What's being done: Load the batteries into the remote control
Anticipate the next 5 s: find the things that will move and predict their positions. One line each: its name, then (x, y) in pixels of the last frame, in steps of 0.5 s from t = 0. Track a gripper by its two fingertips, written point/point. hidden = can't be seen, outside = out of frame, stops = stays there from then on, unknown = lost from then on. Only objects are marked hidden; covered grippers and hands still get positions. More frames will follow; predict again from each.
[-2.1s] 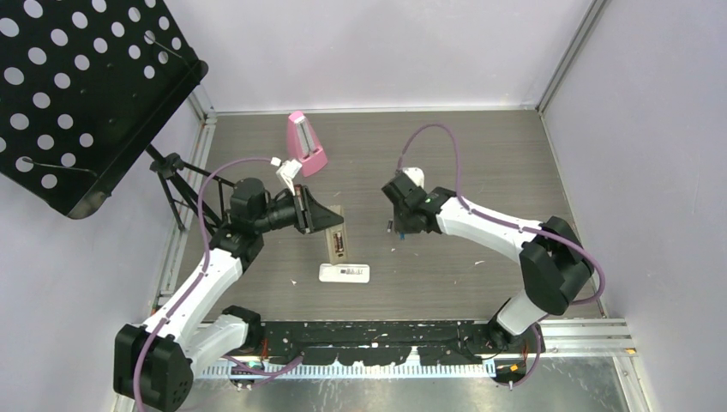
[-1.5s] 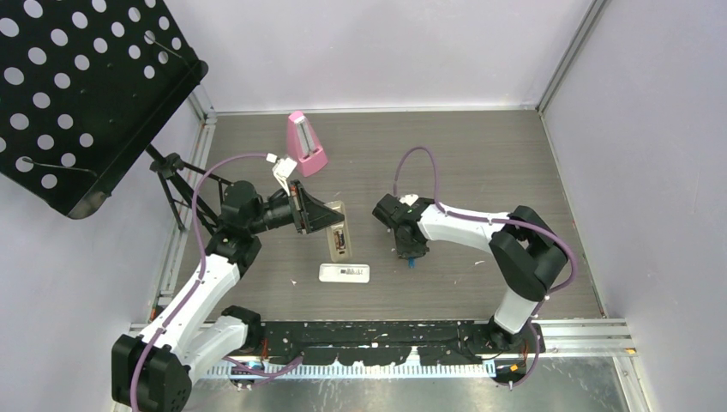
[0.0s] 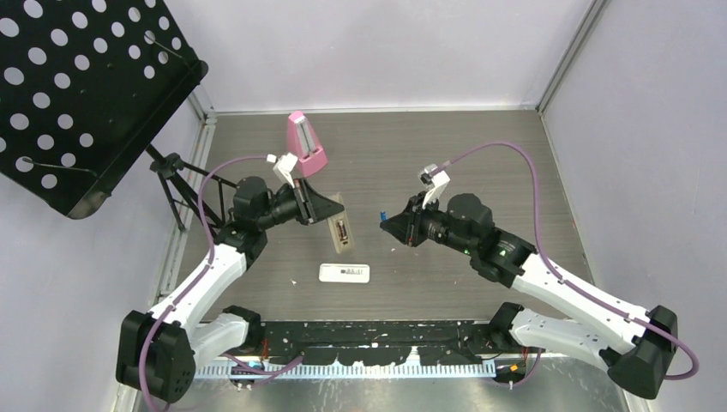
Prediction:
blue battery: (383, 217) (370, 226) (367, 222) hidden hidden hidden (423, 256) hidden hidden hidden (403, 237)
robot's right gripper: (382, 223)/(384, 222) (368, 233)/(369, 231) (367, 225)/(369, 222) (403, 227)/(406, 228) (416, 251)/(419, 252) (416, 249)/(427, 257) (413, 241)/(430, 232) (428, 266)/(435, 248) (423, 261)/(428, 244) (420, 255)/(421, 252) (411, 254)/(413, 251)

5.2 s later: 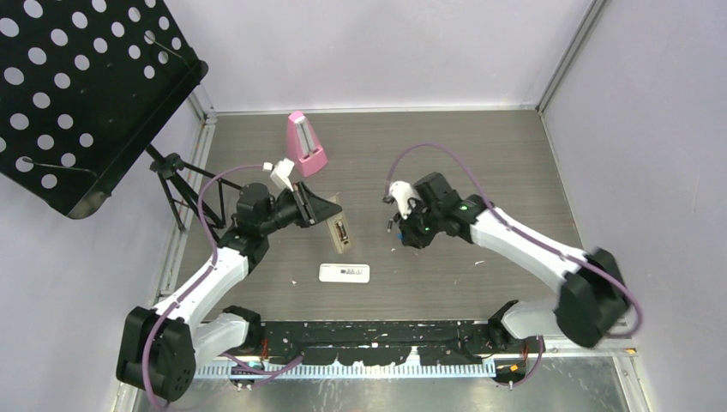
beige remote control: (338, 224) (352, 219) (361, 216) (363, 216) (363, 215) (361, 211) (352, 199) (349, 195) stops
blue battery: (403, 237) (381, 227) (366, 220) (366, 219) hidden (365, 221) (356, 204) (351, 199) (347, 194) stops
robot's left gripper: (336, 207)/(340, 206) (348, 196)/(350, 194) (358, 197)/(359, 195) (361, 198)/(362, 196) (362, 198)/(362, 195) (357, 195)/(358, 192) (345, 184)/(344, 179) (338, 175)/(335, 170) stops
robot's right gripper: (404, 243)/(406, 240) (379, 226)/(381, 224) (369, 231)/(373, 230) (368, 229)/(371, 228) (363, 229)/(371, 226) (361, 214)/(382, 209) (366, 201)/(380, 207) (355, 190)/(362, 197) (351, 193)/(357, 198) stops

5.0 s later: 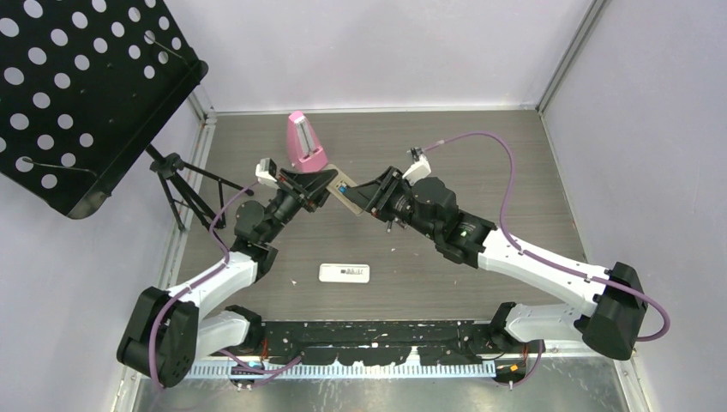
beige remote control: (344, 190) (346, 208) (348, 213) (350, 218) (350, 223) (357, 230) (357, 239) stops
blue battery: (345, 191) (350, 214) (353, 219) (356, 224) (357, 228) (363, 233) (364, 240) stops
beige battery cover: hidden hidden hidden hidden (442, 223) (441, 220) (439, 219) (436, 215) (410, 213) (380, 221) (367, 228)
robot's left gripper: (339, 175)/(337, 171) (341, 190)/(342, 188) (337, 194)/(338, 192) (335, 195)/(338, 193) (343, 208)/(347, 205) (349, 215)/(353, 212) (339, 233)/(350, 222) (320, 246)/(340, 227) (314, 241)/(335, 224) (347, 228)/(365, 221) (358, 230)/(365, 226)
robot's right gripper: (346, 194)/(352, 197) (353, 217)/(375, 216) (407, 199)/(425, 204) (448, 216)/(457, 219) (451, 220)/(457, 221) (451, 220)/(452, 220) (450, 222)/(451, 222) (447, 218)/(448, 219) (421, 214)/(421, 214) (375, 222)/(375, 222) (373, 225)/(373, 225)

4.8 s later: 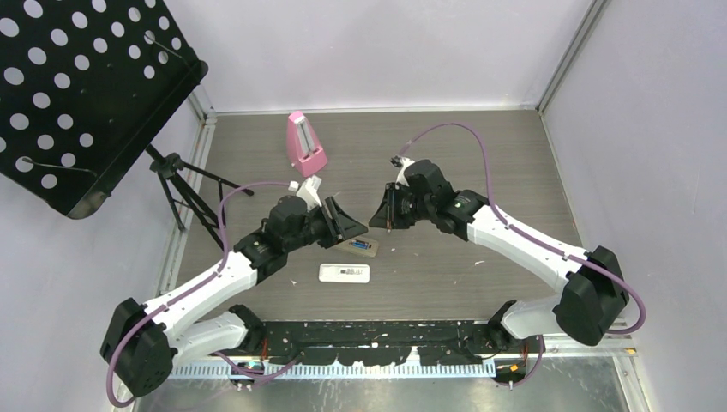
beige battery cover: (367, 226) (368, 230) (368, 214) (377, 198) (380, 197) (380, 198) (377, 197) (375, 195) (377, 190) (382, 181) (381, 172)
robot's left gripper: (358, 231)/(366, 227) (363, 230)/(364, 230) (364, 215)/(365, 216) (373, 197)/(374, 198) (375, 195)/(375, 196) (376, 196)/(376, 197) (374, 192)/(374, 194) (375, 195)/(376, 196) (372, 185)/(378, 207) (356, 178)/(376, 198) (370, 191)/(379, 184)
robot's right gripper: (372, 223)/(372, 223) (373, 227)/(374, 227) (383, 195)/(397, 204) (383, 183)/(388, 198) (381, 178)/(384, 191) (383, 183)/(386, 194) (381, 190)/(387, 204) (380, 191)/(383, 198) (380, 189)/(380, 190) (390, 177)/(390, 177) (390, 165)/(390, 166)

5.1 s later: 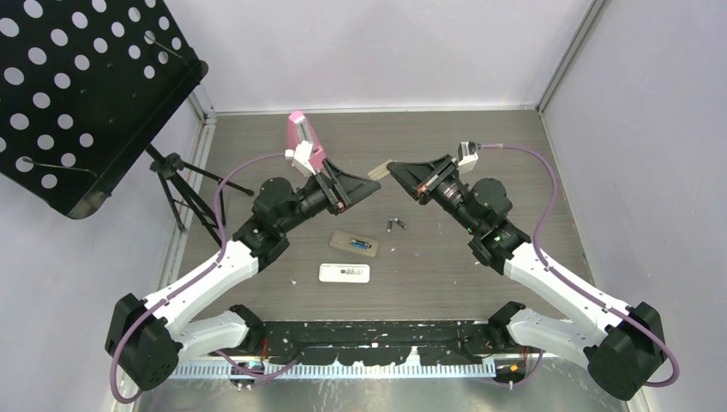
beige battery cover: (381, 171) (383, 174) (380, 195) (376, 217) (374, 227) (373, 227) (367, 232) (359, 239) stops
robot's left gripper: (371, 190)/(379, 183) (380, 179)/(380, 179) (369, 204)/(369, 204) (369, 226)/(369, 226) (369, 229)/(369, 229) (367, 231)/(370, 229) (325, 229)/(347, 223) (316, 249)/(333, 244) (320, 244)/(336, 239) stops
robot's right gripper: (389, 166)/(389, 166) (387, 172)/(387, 172) (391, 202)/(401, 206) (384, 222)/(396, 224) (377, 228)/(381, 228) (377, 229)/(378, 229) (377, 235)/(378, 236) (363, 237)/(364, 238) stops

